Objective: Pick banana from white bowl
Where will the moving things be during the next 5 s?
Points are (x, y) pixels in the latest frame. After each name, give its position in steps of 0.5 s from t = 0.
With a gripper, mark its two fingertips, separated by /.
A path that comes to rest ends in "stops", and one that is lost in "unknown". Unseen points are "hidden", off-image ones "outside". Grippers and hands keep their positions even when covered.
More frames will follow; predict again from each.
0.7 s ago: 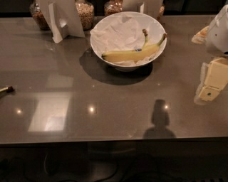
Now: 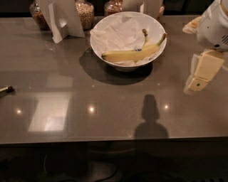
robot gripper: (183, 31)/(189, 93) (171, 22)/(175, 77) (158, 13)/(160, 62) (147, 10)/(149, 52) (140, 20)/(143, 53) (132, 29)/(137, 54) (130, 35)/(135, 56) (131, 39)/(135, 59) (131, 43)/(135, 63) (131, 45)/(135, 63) (129, 51)/(135, 64)

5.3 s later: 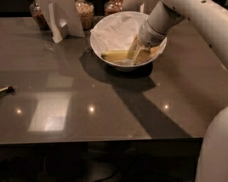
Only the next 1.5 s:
yellow banana: (133, 55) (134, 54) (137, 52) (141, 46)
robot gripper: (128, 55)/(135, 64) (129, 55)/(135, 64) (132, 51)/(136, 64) (135, 44)/(140, 57)

